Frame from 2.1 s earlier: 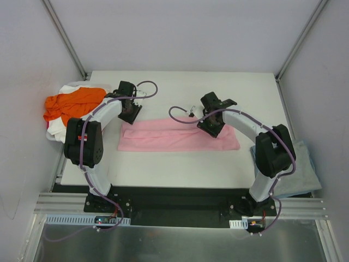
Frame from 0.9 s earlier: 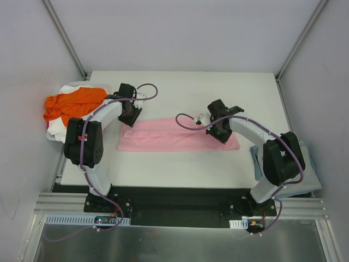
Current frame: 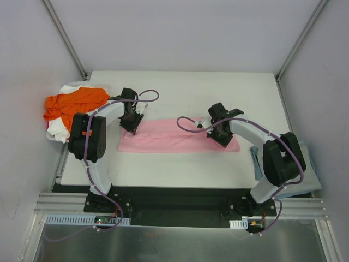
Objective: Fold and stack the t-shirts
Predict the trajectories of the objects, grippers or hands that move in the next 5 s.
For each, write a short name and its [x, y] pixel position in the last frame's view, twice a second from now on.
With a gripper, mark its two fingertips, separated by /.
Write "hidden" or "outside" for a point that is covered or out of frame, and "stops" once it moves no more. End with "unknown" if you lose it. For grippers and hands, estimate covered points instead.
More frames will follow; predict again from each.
robot's right gripper: [224, 146]/[224, 146] [224, 147]/[225, 147] [224, 152]/[228, 147] [216, 136]/[219, 132] [211, 136]/[214, 132] [207, 139]/[209, 134] [206, 141]/[208, 136] [206, 143]/[208, 139] [207, 142]/[207, 141] [206, 142]/[206, 142] [207, 151]/[207, 151]

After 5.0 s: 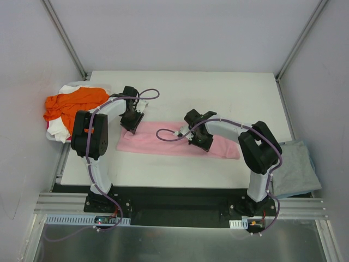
robot's left gripper: [129, 130]/[134, 133] [129, 130]/[134, 133] [129, 130]/[134, 132] [126, 112]/[138, 117] [127, 120]/[138, 125] [127, 129]/[137, 134] [127, 130]/[134, 133] [128, 132]/[131, 134] [127, 130]/[130, 132] [124, 135]/[128, 137] [127, 126]/[131, 127]
robot's right gripper: [207, 151]/[207, 150] [206, 152]/[210, 143] [205, 141]/[209, 132] [207, 138]/[214, 125] [208, 141]/[215, 128] [210, 142]/[217, 130] [210, 143]/[217, 131] stops

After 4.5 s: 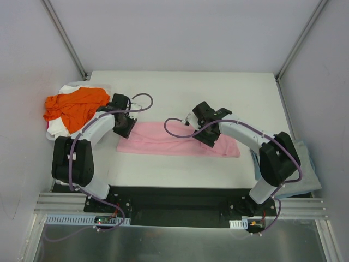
robot's left gripper: [124, 135]/[127, 137] [128, 125]/[132, 127] [129, 127]/[133, 129] [129, 133]/[133, 135] [128, 135]/[132, 137] stops
robot's right gripper: [211, 144]/[217, 133] [211, 144]/[217, 133] [211, 144]/[217, 133] [211, 146]/[217, 135] [211, 146]/[217, 135] [206, 141]/[212, 129] [190, 130]/[197, 118] [190, 133]/[196, 121] stops

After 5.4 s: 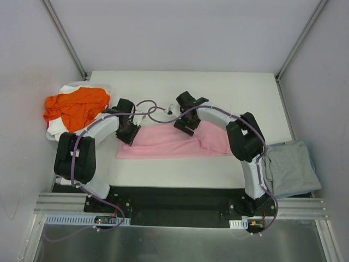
robot's left gripper: [127, 142]/[131, 144] [127, 148]/[130, 150] [129, 135]/[133, 137] [129, 143]/[132, 145] [129, 147]/[133, 149] [130, 127]/[139, 132] [129, 126]/[141, 134] [131, 127]/[145, 137] [132, 133]/[145, 143] [131, 136]/[144, 147] [129, 138]/[142, 149]
robot's right gripper: [190, 134]/[196, 122] [191, 134]/[197, 122] [191, 134]/[197, 122] [192, 134]/[198, 122] [193, 134]/[199, 121] [195, 126]/[204, 111] [213, 142]/[221, 126] [218, 146]/[227, 131] [220, 148]/[229, 134] [216, 145]/[225, 133] [216, 144]/[225, 131]

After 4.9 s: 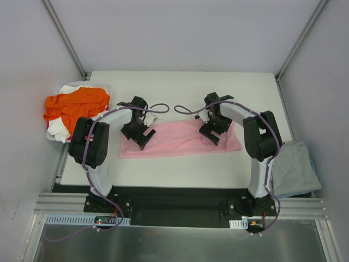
pink t-shirt: [181, 139] [179, 131] [178, 122] [179, 119] [182, 119] [186, 122] [183, 127] [184, 127] [184, 126] stops
robot's left gripper: [129, 138]/[142, 149] [130, 137]/[143, 147] [133, 136]/[147, 145] [150, 137]/[162, 147] [158, 143]/[169, 153] [172, 151]/[181, 162] [169, 159]/[178, 171] [170, 164]/[178, 176] [175, 164]/[184, 176] [178, 164]/[187, 175] [183, 156]/[190, 170]
robot's right gripper: [216, 144]/[225, 132] [215, 131]/[223, 119] [211, 115]/[219, 102] [208, 102]/[216, 89] [205, 99]/[211, 85] [202, 98]/[207, 83] [202, 97]/[206, 82] [201, 97]/[205, 82] [197, 95]/[200, 80] stops

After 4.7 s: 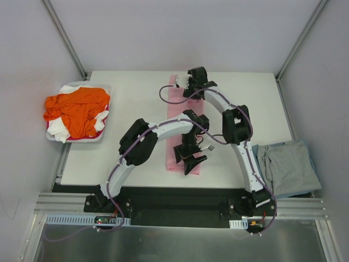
robot's left gripper: [179, 162]/[187, 175] [182, 153]/[189, 168] [178, 140]/[184, 158] [149, 94]/[163, 108] [128, 92]/[144, 102] [126, 93]/[143, 102] [127, 95]/[143, 104] [127, 99]/[143, 108] [128, 100]/[143, 108] [129, 103]/[144, 111] [129, 104]/[144, 112]
robot's right gripper: [196, 93]/[200, 78] [199, 97]/[203, 82] [206, 88]/[212, 72] [220, 119]/[229, 101] [211, 154]/[216, 135] [199, 168]/[200, 149] [191, 180]/[187, 161] [189, 179]/[185, 160] [189, 178]/[186, 160] stops

